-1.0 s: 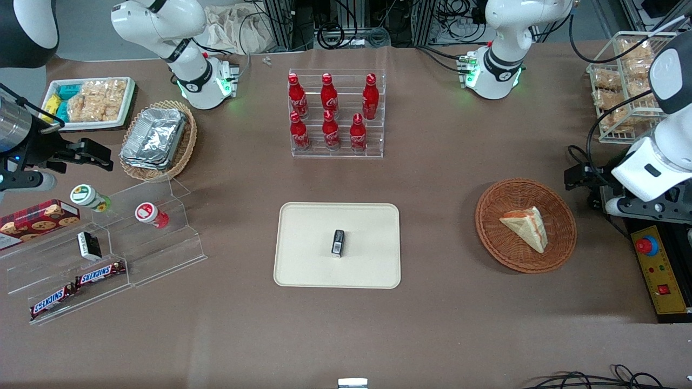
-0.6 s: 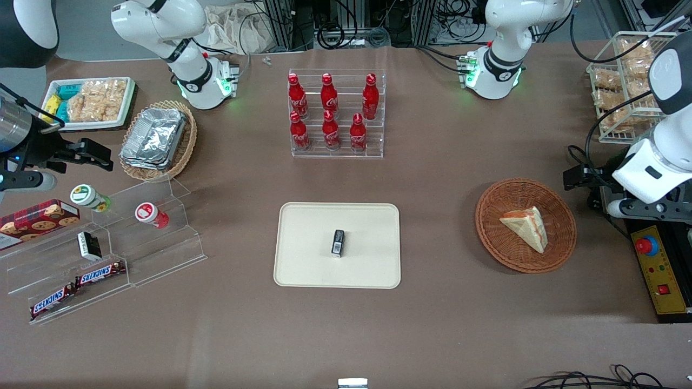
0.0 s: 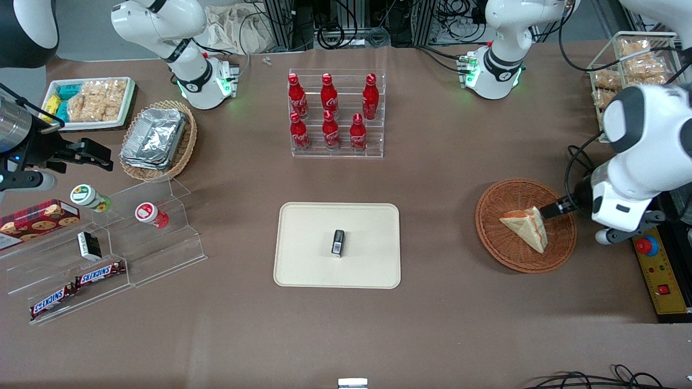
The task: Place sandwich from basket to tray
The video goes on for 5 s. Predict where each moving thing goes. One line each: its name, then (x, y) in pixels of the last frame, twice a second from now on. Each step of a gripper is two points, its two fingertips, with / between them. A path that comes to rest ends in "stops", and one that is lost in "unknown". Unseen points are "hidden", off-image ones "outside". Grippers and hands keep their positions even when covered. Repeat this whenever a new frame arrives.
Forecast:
triangular sandwich: (527, 228) (527, 228) (527, 228) (527, 228) (533, 226) (527, 223) (478, 218) (408, 232) (384, 253) (377, 257) (377, 257)
gripper: (547, 218)/(578, 205) (540, 226)/(559, 205) (535, 231)/(549, 207) (527, 232)/(539, 209) (528, 230)/(533, 221) (544, 222)/(547, 217) (506, 213)/(513, 209) (406, 227)/(414, 225) (381, 249)/(387, 248) (372, 255)/(388, 253) (372, 260)/(403, 256)

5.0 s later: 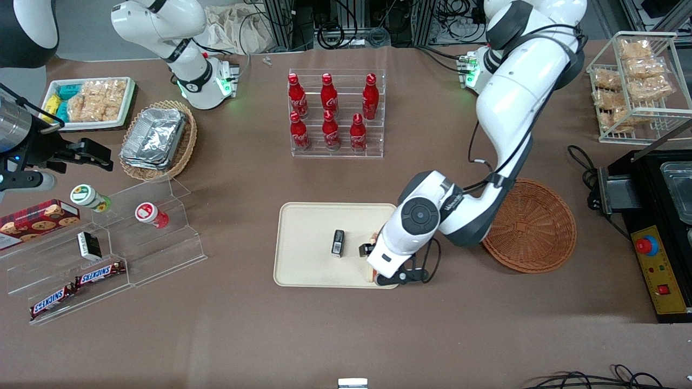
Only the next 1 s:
gripper: (371, 260)/(401, 256) (430, 250)/(465, 240) (488, 203)/(526, 194)

